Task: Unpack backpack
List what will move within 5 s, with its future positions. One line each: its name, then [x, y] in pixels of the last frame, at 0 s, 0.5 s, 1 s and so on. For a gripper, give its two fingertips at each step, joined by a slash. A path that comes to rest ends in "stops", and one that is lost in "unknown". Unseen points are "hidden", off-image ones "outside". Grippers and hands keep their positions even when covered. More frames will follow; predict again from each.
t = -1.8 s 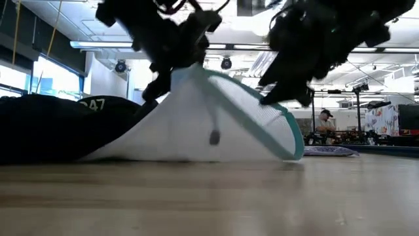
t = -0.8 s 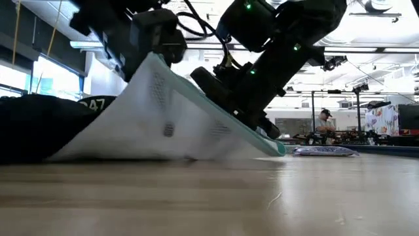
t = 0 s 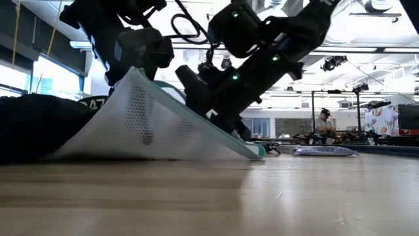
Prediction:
white mesh pouch with teal trim: [151, 125] [142, 127] [148, 126] stops
small clear plastic packet: hidden hidden hidden hidden hidden hidden [202, 132] [233, 142] [262, 156] [267, 159] [283, 134]
robot's left gripper: [159, 121]/[159, 121] [148, 127]/[148, 127] [138, 132]/[138, 132] [138, 131]/[138, 131] [140, 130]/[140, 130] [139, 131]/[139, 131] [137, 132]/[137, 132] [140, 131]/[140, 131] [148, 127]/[148, 127] stops
robot's right gripper: [173, 138]/[187, 146] [158, 155]/[159, 156] [193, 144]/[193, 144] [173, 125]/[175, 126] [157, 141]/[170, 149] [163, 157]/[163, 158] [204, 123]/[204, 123] [280, 101]/[280, 101] [292, 115]/[292, 116] [260, 136]/[258, 139] [263, 172]/[267, 169]

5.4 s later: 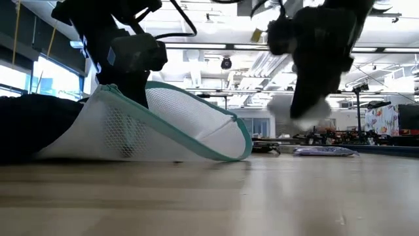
white mesh pouch with teal trim: [149, 127] [149, 127] [150, 126] [152, 125] [152, 125] [160, 119] [162, 126] [158, 128] [158, 126] [161, 124] [164, 123]
small clear plastic packet: [300, 110] [257, 91] hidden hidden hidden hidden hidden hidden hidden hidden hidden
robot's left gripper: [149, 126]/[149, 126] [149, 126]/[149, 126] [153, 123]/[153, 123] [158, 121]/[158, 121] [158, 121]/[158, 121] [175, 108]/[175, 108] [172, 124]/[172, 124] [178, 123]/[178, 123] [177, 123]/[177, 123] [177, 123]/[177, 123] [166, 131]/[166, 131]
robot's right gripper: [292, 120]/[292, 121] [252, 96]/[253, 97] [229, 128]/[232, 130] [232, 122]/[242, 128] [228, 83]/[235, 93] [226, 83]/[235, 98] [196, 139]/[217, 151] [193, 142]/[212, 148] [191, 155]/[206, 157] [205, 175]/[216, 173] [229, 171]/[230, 171]

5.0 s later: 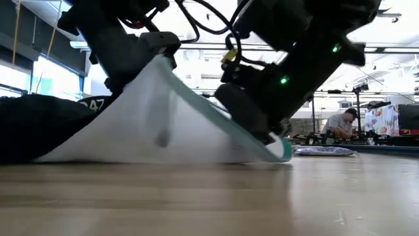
white mesh pouch with teal trim: [164, 123] [176, 122] [177, 122] [179, 123] [181, 123] [180, 121] [183, 120] [196, 107] [198, 105] [196, 112] [196, 124]
black pen: hidden [245, 134] [348, 70] hidden hidden hidden hidden hidden hidden hidden hidden
robot's left gripper: [166, 131]/[166, 131] [181, 117]/[181, 117] [184, 115]/[184, 115] [180, 112]/[180, 112] [185, 108]/[185, 108] [188, 102]/[188, 102] [189, 109]/[189, 109] [222, 57]/[222, 57] [220, 63]/[220, 63] [220, 70]/[220, 70] [218, 92]/[218, 92]
robot's right gripper: [229, 171]/[230, 171] [250, 137]/[251, 137] [359, 86]/[359, 86] [309, 114]/[309, 115] [253, 135]/[255, 136] [227, 103]/[230, 108] [258, 20]/[243, 40] [244, 65]/[250, 75] [240, 61]/[246, 78] [230, 114]/[237, 117] [225, 142]/[225, 134]

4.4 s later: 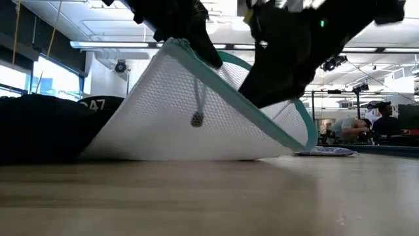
white mesh pouch with teal trim: [196, 110] [196, 122] [195, 132] [190, 135] [184, 137] [172, 138] [165, 136] [167, 135] [172, 133] [174, 134] [159, 138]
robot's left gripper: [220, 66]/[220, 66] [218, 91]/[218, 91] [204, 101]/[204, 101] [199, 103]/[199, 103] [199, 102]/[199, 102] [198, 101]/[198, 101] [184, 111]/[184, 111] [187, 109]/[187, 109] [194, 101]/[194, 101] [194, 96]/[194, 96] [180, 102]/[180, 102]
robot's right gripper: [232, 106]/[240, 112] [227, 139]/[226, 132] [214, 138]/[218, 132] [211, 140]/[222, 140] [202, 150]/[217, 151] [198, 155]/[205, 156] [210, 153]/[215, 153] [276, 125]/[276, 126] [256, 95]/[253, 101] [185, 131]/[181, 131] [210, 167]/[202, 164]

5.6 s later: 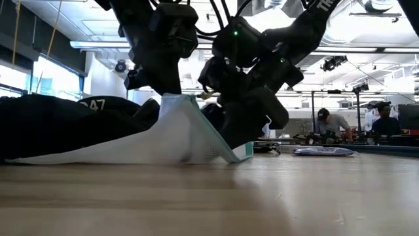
white mesh pouch with teal trim: [160, 138] [164, 135] [166, 133] [168, 130] [174, 126] [179, 122] [179, 112] [160, 113] [152, 121] [155, 125] [156, 127]
small white box: hidden hidden [246, 136] [282, 129] [243, 152] [243, 152] hidden [243, 152] [243, 152] hidden hidden
robot's left gripper: [179, 104]/[179, 104] [181, 104]/[181, 104] [183, 104]/[183, 104] [208, 85]/[208, 85] [209, 80]/[209, 80] [219, 73]/[219, 73] [226, 57]/[226, 57] [220, 58]/[220, 58] [208, 66]/[208, 66] [192, 88]/[192, 88] [193, 92]/[193, 92]
robot's right gripper: [206, 158]/[194, 155] [201, 167]/[195, 166] [243, 122]/[238, 128] [292, 131]/[295, 135] [248, 128]/[256, 132] [263, 74]/[255, 92] [254, 95]/[249, 107] [193, 123]/[199, 130] [189, 166]/[195, 164] [211, 158]/[211, 158] [245, 105]/[245, 105]

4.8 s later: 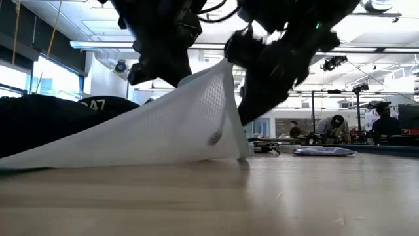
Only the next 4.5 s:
white mesh pouch with teal trim: [156, 128] [155, 127] [154, 125] [158, 116] [168, 96] [178, 76] [170, 103] [183, 124] [196, 125] [200, 124]
robot's left gripper: [193, 92]/[193, 92] [195, 89]/[195, 89] [200, 75]/[200, 75] [200, 75]/[200, 75] [197, 71]/[197, 71] outside [174, 41]/[174, 41] [207, 85]/[207, 85] [233, 79]/[233, 79] [231, 78]/[231, 78]
robot's right gripper: [230, 132]/[230, 132] [281, 71]/[281, 71] [269, 99]/[269, 99] [247, 118]/[249, 118] [254, 89]/[262, 94] [271, 35]/[263, 54] [280, 51]/[284, 59] [310, 111]/[321, 115] [289, 106]/[299, 108] [285, 141]/[304, 140]

